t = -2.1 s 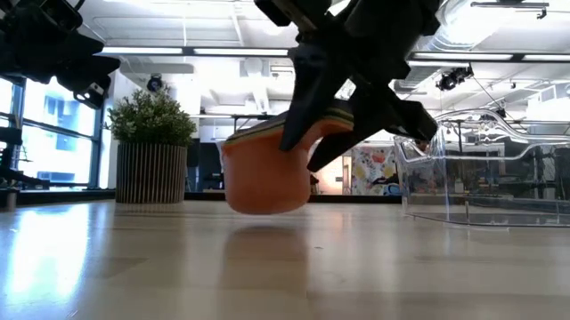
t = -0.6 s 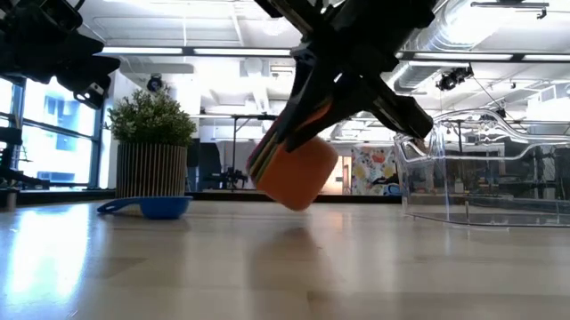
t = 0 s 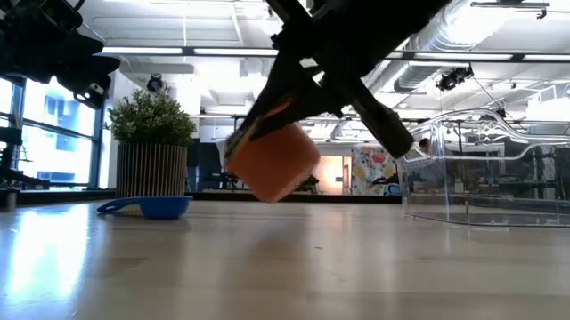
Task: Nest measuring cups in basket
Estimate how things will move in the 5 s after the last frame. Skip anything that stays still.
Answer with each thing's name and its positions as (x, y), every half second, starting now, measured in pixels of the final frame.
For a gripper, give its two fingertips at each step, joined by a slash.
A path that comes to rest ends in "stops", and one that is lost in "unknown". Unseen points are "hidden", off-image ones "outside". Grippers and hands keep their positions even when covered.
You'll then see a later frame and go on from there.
orange measuring cup with nested colourful cups: (273, 156) (277, 163) (280, 171) (286, 180) (286, 186) (286, 188) (287, 188) (284, 187) (280, 186) stops
robot's right gripper: (243, 130)/(244, 131) (238, 152)/(241, 156) (241, 152)/(249, 160) (240, 146)/(267, 176) (245, 133)/(281, 175) (280, 107)/(316, 148) (329, 138)/(370, 169) (320, 160)/(362, 186) (292, 154)/(332, 181) (305, 145)/(348, 170) (274, 107)/(317, 136)

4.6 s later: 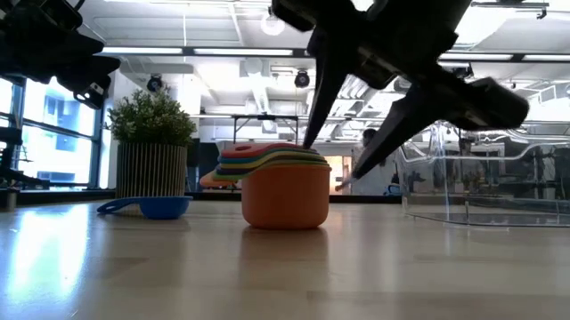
small blue measuring cup: (153, 207) (153, 207) (153, 207) (153, 207) (153, 207) (158, 206) (170, 207) (175, 206) (183, 170) (231, 104) (270, 94)
robot's right gripper: (305, 150)/(349, 175) (274, 83)/(315, 109) (249, 64)/(266, 79) (193, 100)/(209, 113) (168, 163)/(187, 173) (177, 197)/(197, 201) (184, 211)/(200, 214) (191, 213)/(193, 214) (204, 174)/(205, 174) (237, 112)/(237, 112) (283, 104)/(282, 105)

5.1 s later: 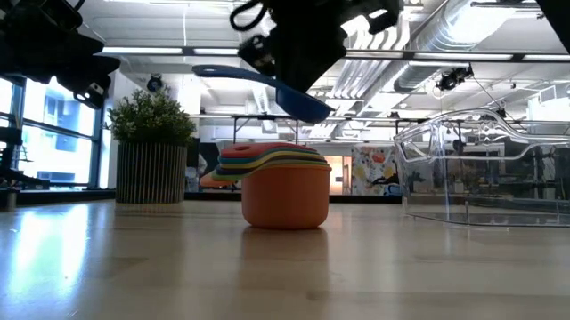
small blue measuring cup: (278, 92) (279, 92) (272, 97) (274, 118) (271, 136) (267, 150) stops
robot's right gripper: (287, 102)/(286, 103) (283, 102)/(281, 102) (274, 105)/(272, 105) (278, 126)/(276, 126) (278, 127)/(265, 127) (283, 114)/(259, 116) (231, 2)/(225, 28) outside outside outside outside

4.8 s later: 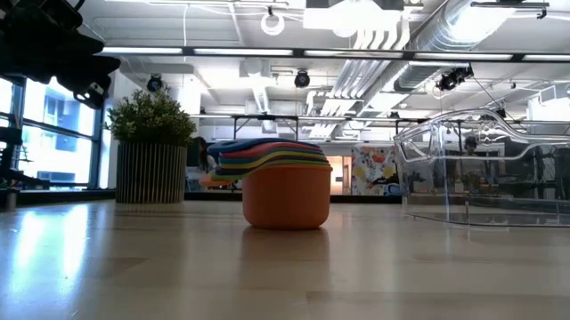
small blue measuring cup: (267, 150) (267, 150) (267, 150) (267, 150) (267, 150) (267, 150) (267, 150) (265, 144) (265, 139) (265, 134) (260, 91)
orange measuring cup with nested colourful cups: (279, 186) (279, 186) (279, 186) (279, 186) (279, 186) (279, 186) (279, 186) (278, 181) (278, 175) (279, 168) (272, 126)
robot's right gripper: outside outside outside/(360, 10) outside/(343, 21) (296, 7)/(315, 90) (264, 86)/(292, 167) (234, 109)/(262, 187) (218, 120)/(242, 187) (225, 143)/(233, 166) (230, 143)/(236, 159) (224, 98)/(228, 113)

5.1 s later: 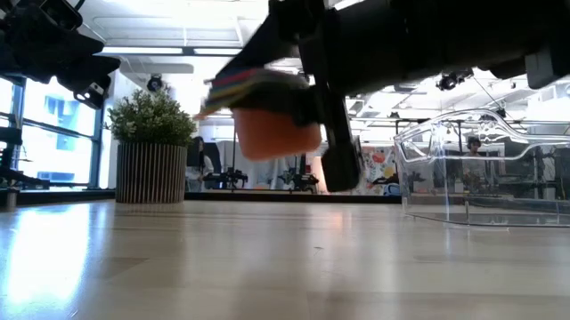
small blue measuring cup: (258, 80) (290, 9) hidden hidden (472, 15) (484, 44) (494, 85) (499, 121) (501, 147) (501, 150) (501, 154)
orange measuring cup with nested colourful cups: (270, 116) (300, 46) (371, 13) (413, 5) (451, 28) (475, 69) (485, 111) (491, 151) (495, 178) (496, 182) (496, 184)
robot's right gripper: (222, 81)/(226, 97) (259, 13)/(261, 28) outside outside (452, 2)/(453, 13) (495, 38)/(495, 50) (515, 85)/(516, 99) (512, 120)/(514, 132) (519, 149)/(522, 160) (521, 151)/(525, 167) (518, 147)/(525, 176)

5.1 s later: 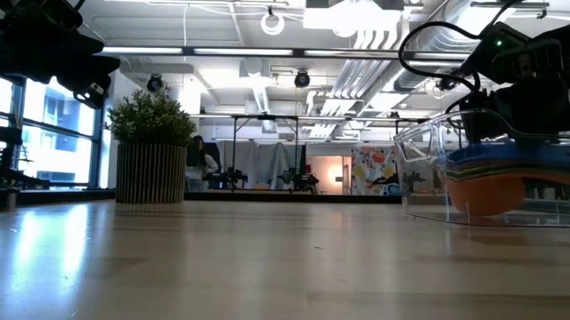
robot's left gripper: (118, 63)/(103, 49) (118, 63)/(103, 49) (118, 63)/(103, 49) (118, 62)/(103, 49) (118, 62)/(103, 49) (118, 63)/(103, 49) (118, 63)/(103, 49) (118, 63)/(103, 49) (118, 63)/(103, 49) outside outside
robot's right gripper: (517, 146)/(525, 177) (521, 140)/(535, 178) (518, 107)/(531, 150) (430, 31)/(421, 61) (453, 21)/(441, 46) (459, 44)/(447, 66) (442, 88)/(435, 107) (438, 92)/(434, 112) stops

